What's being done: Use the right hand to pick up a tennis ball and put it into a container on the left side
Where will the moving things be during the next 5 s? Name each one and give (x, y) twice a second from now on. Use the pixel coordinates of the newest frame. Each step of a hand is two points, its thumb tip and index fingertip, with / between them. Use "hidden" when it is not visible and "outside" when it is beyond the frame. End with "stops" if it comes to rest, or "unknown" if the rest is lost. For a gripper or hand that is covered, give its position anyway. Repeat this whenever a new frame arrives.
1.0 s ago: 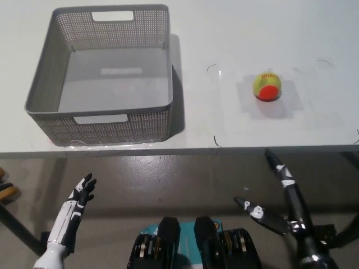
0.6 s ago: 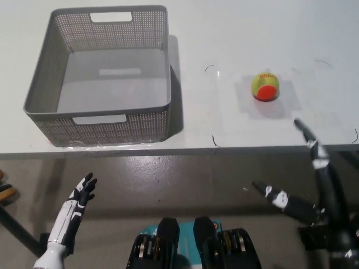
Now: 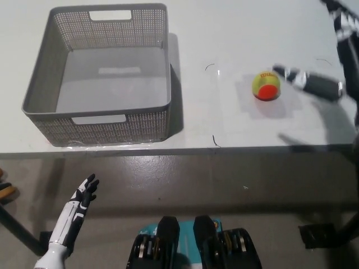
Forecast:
yellow and orange tennis ball: (267, 86) (267, 86) (267, 86) (267, 86) (267, 86) (267, 86) (267, 85) (265, 78) (267, 69) (228, 15) (147, 7)
left robot hand: (95, 196)/(94, 175) (95, 195)/(94, 174) (95, 195)/(94, 175) (95, 197)/(95, 175) (95, 197)/(95, 175) (96, 196)/(95, 175) (97, 194)/(96, 172) (98, 191)/(98, 170) (98, 189)/(98, 169) (99, 191)/(99, 170) (100, 193)/(100, 172)
right robot hand: (274, 68)/(318, 0) (259, 41)/(292, 1) (258, 54)/(286, 11) (256, 70)/(282, 33) (251, 83)/(276, 47) (253, 94)/(277, 60) (253, 95)/(276, 65) (252, 79)/(265, 63) (254, 68)/(269, 54) (215, 16)/(233, 0) (137, 9)/(151, 1)

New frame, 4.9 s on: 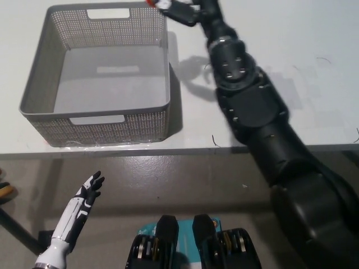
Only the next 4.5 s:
yellow and orange tennis ball: (159, 0) (96, 34) (87, 58) (103, 89) (107, 95) stops
left robot hand: (100, 193)/(100, 171) (102, 194)/(101, 173) (103, 193)/(103, 172) (105, 193)/(105, 172) (108, 195)/(107, 173) (109, 196)/(108, 174) (108, 199)/(108, 177) (105, 206)/(104, 184) (102, 213)/(101, 191) (101, 216)/(100, 194)
right robot hand: (150, 0)/(165, 0) (82, 43)/(93, 4) (75, 71)/(74, 21) (75, 76)/(78, 18) (98, 34)/(115, 6) (165, 55)/(194, 13) (247, 153)/(284, 98) (251, 219)/(279, 177) (247, 224)/(271, 184) (248, 224)/(271, 183)

